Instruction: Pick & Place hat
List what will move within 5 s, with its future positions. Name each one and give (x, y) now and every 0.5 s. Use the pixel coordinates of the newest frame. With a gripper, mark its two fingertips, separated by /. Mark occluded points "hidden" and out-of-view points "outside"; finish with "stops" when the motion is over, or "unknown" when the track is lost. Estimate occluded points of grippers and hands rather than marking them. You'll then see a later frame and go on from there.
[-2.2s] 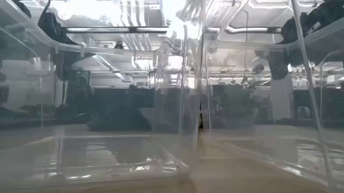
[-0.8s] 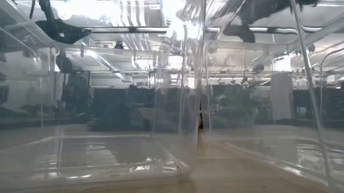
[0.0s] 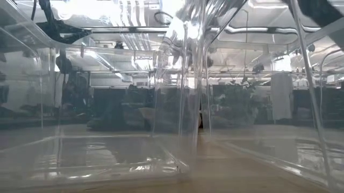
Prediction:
robot's right gripper: (170, 72)/(178, 78) (170, 87)/(178, 91) (170, 94)/(178, 97) (169, 91)/(176, 94) (163, 72)/(169, 75) (163, 91)/(176, 94) (166, 98)/(178, 100) (168, 99)/(179, 101) (169, 100)/(177, 101) (171, 100)/(177, 101) (173, 101)/(177, 102)

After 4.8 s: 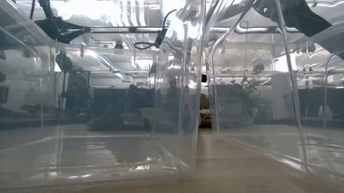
dark baseball cap: (175, 114) (175, 114) (175, 114) (175, 114) (175, 114) (175, 114) (175, 114) (175, 103) (159, 62) hidden (189, 4)
robot's right gripper: (172, 101)/(176, 102) (174, 101)/(174, 101) (168, 86)/(168, 86) (167, 82)/(167, 82) (161, 92)/(173, 96) (164, 101)/(181, 104) (167, 102)/(171, 103) (169, 88)/(169, 88) (170, 43)/(171, 43) outside outside

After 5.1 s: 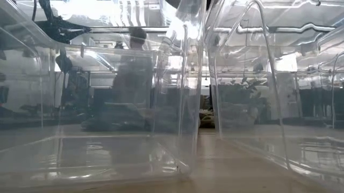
dark baseball cap: (189, 4) (219, 16) (239, 21) (247, 62) (255, 102) (258, 118) stops
clear plastic bin: (277, 90) (277, 90) (275, 90) (272, 90) (269, 90) stops
robot's left gripper: (95, 33)/(95, 33) (95, 33)/(95, 33) (95, 34)/(95, 34) (95, 35)/(95, 35) (96, 37)/(96, 37) (96, 36)/(96, 36) (95, 34)/(94, 28) (103, 30)/(103, 13) (123, 50)/(130, 38) (133, 70)/(142, 63) (122, 97)/(130, 95)
robot's right gripper: outside outside outside outside outside outside outside/(212, 7) outside/(204, 9) outside/(201, 5) outside/(199, 2) outside/(198, 2)

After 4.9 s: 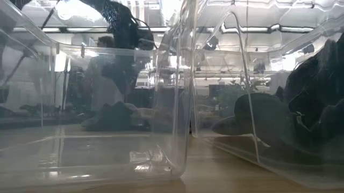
black fabric garment: (111, 118) (111, 118) (110, 114) (108, 108) (106, 101) (102, 81) (102, 74) (123, 61) (144, 48) (146, 42) (142, 36)
robot's left gripper: (123, 93)/(131, 90) (124, 105)/(131, 104) (124, 111)/(130, 111) (126, 106)/(126, 106) (119, 82)/(119, 82) (113, 62)/(113, 61) (115, 48)/(115, 48) (139, 25)/(139, 25) (148, 17)/(148, 17) (149, 16)/(149, 16) (153, 3)/(154, 2)
robot's right gripper: outside/(198, 2) outside/(197, 1) outside/(197, 1) outside/(197, 2) outside/(196, 4) (183, 4)/(195, 14) outside/(175, 9) outside/(171, 4) (163, 8)/(171, 17) (164, 18)/(165, 19) (164, 16)/(164, 16)

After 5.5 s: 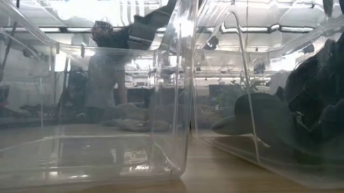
black fabric garment: (139, 31) (152, 3) hidden hidden hidden hidden hidden hidden hidden hidden hidden
robot's right gripper: (166, 19)/(166, 19) outside outside outside outside outside outside outside outside outside outside

